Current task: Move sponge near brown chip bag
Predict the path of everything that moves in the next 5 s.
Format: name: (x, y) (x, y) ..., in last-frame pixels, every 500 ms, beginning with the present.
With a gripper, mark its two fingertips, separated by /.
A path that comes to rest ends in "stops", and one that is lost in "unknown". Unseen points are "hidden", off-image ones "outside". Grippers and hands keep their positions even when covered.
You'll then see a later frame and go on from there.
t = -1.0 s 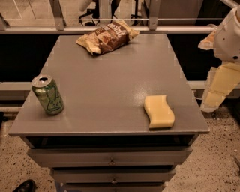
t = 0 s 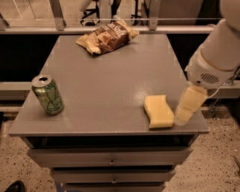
yellow sponge: (159, 112) (159, 112) (159, 112) (157, 109) (156, 106) (154, 100) (153, 86) (147, 79) (135, 54) (126, 47) (119, 45)
robot gripper: (179, 123)/(188, 71) (159, 127)/(180, 83) (142, 127)/(171, 94) (142, 121)/(168, 95) (142, 115)/(165, 97) (141, 106)/(162, 94) (141, 92)/(161, 80) (136, 84)/(155, 73) (125, 59)/(143, 50) (116, 51)/(133, 43) (109, 49)/(126, 42)

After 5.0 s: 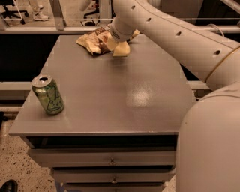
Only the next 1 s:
yellow sponge: (119, 45) (120, 49) (122, 54)
robot gripper: (109, 49)/(126, 42) (109, 52)/(128, 43) (109, 57)/(132, 42)

